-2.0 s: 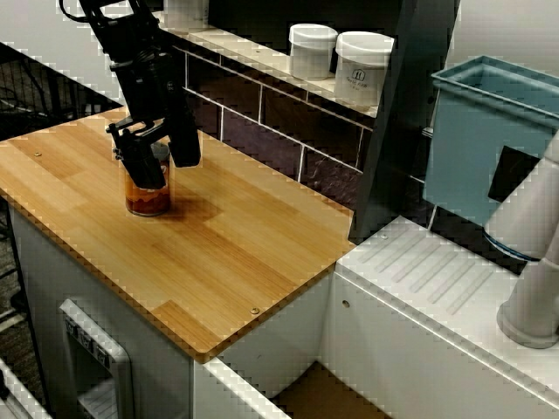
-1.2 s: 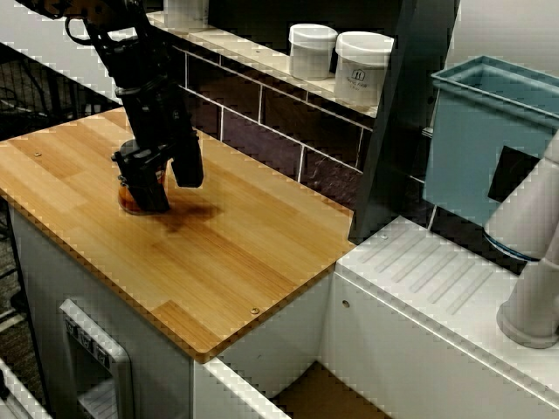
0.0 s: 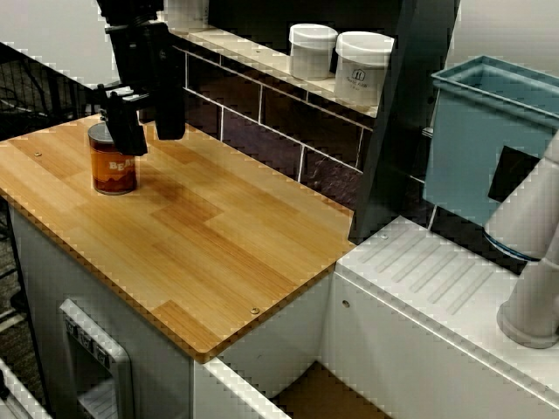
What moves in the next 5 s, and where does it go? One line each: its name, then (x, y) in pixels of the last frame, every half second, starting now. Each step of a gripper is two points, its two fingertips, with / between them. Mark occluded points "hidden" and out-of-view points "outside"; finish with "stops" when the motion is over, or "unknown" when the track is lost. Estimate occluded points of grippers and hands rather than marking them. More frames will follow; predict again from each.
orange can of beans: (113, 158) (112, 155) (111, 149) (111, 149) (111, 149) (111, 149) (111, 149) (112, 150) (121, 159) (133, 174) (146, 189)
black robot gripper: (134, 153)/(171, 137) (116, 144)/(154, 129) (97, 125)/(134, 110) (76, 107)/(111, 93) (58, 89)/(79, 74) (65, 115)/(77, 102) (78, 132)/(83, 120) (100, 135)/(106, 122) (126, 140)/(130, 129) (139, 152)/(144, 140) (152, 163)/(157, 152)

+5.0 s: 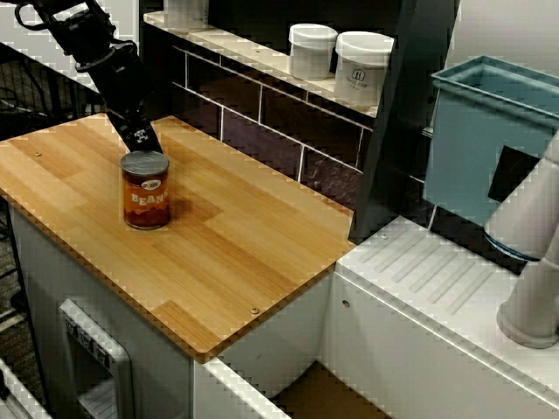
orange can of beans: (146, 189) (146, 189) (146, 189) (148, 190) (159, 194) (170, 197) (197, 212) (212, 221) stops
black robot gripper: (152, 163)/(157, 152) (132, 166)/(141, 151) (111, 169)/(125, 150) (99, 175)/(117, 152) (119, 189)/(136, 164) (138, 203)/(156, 176) (166, 225)/(185, 195) (178, 228)/(197, 199) (169, 206)/(190, 182) (167, 179)/(188, 158) (175, 159)/(197, 138)

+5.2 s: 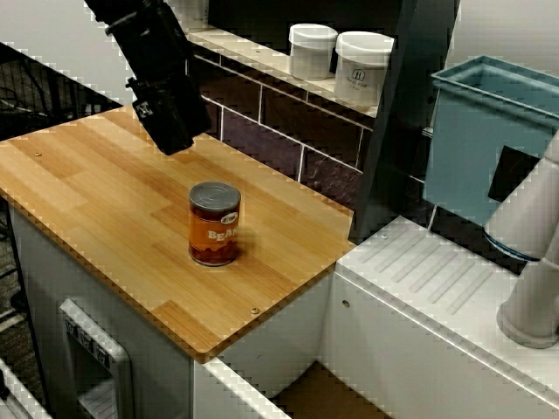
orange can of beans: (214, 223) (214, 223) (214, 223) (214, 223) (214, 223) (207, 223) (200, 223) (183, 214) (157, 196) (136, 181) (125, 169)
black robot gripper: (178, 151)/(200, 130) (197, 172)/(221, 149) (227, 197)/(252, 173) (238, 219)/(264, 192) (250, 240)/(277, 210) (233, 244)/(262, 215) (216, 248)/(248, 221) (193, 228)/(225, 204) (162, 193)/(195, 172) (139, 175)/(172, 154) (128, 161)/(160, 143)

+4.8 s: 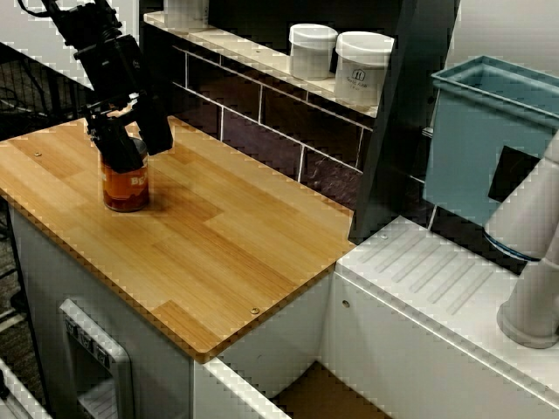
orange can of beans: (125, 174) (125, 163) (120, 155) (119, 156) (118, 156) (118, 156) (118, 156) (118, 156) (118, 156) (141, 172) (170, 191)
black robot gripper: (129, 169)/(162, 150) (126, 150)/(159, 133) (109, 130)/(141, 114) (106, 106)/(132, 90) (95, 91)/(114, 76) (75, 100)/(87, 83) (72, 126)/(83, 108) (87, 141)/(97, 121) (101, 156)/(111, 135) (124, 174)/(134, 153) (151, 193)/(161, 171)

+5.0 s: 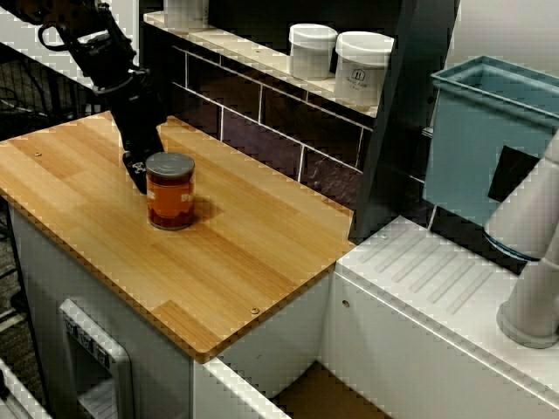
orange can of beans: (170, 191) (191, 206) (204, 213) (204, 213) (204, 213) (204, 213) (204, 213) (204, 213) (204, 213) (202, 210) (195, 203)
black robot gripper: (151, 193)/(161, 171) (162, 205)/(173, 182) (169, 215)/(181, 191) (153, 183)/(166, 159) (151, 169)/(167, 146) (162, 170)/(182, 145) (181, 177)/(205, 150) (205, 200)/(233, 173) (226, 220)/(252, 192) (230, 228)/(254, 201) (219, 219)/(245, 198)

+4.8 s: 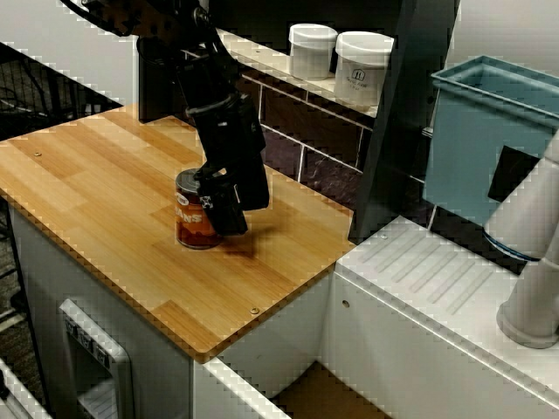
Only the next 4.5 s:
orange can of beans: (200, 209) (187, 193) (159, 180) (142, 171) (125, 163) (118, 159) stops
black robot gripper: (232, 232)/(256, 207) (199, 200)/(229, 184) (161, 174)/(195, 160) (142, 161)/(176, 147) (124, 148)/(158, 134) (118, 133)/(152, 121) (115, 118)/(148, 108) (102, 108)/(136, 100) (69, 110)/(107, 103) (56, 133)/(92, 126)

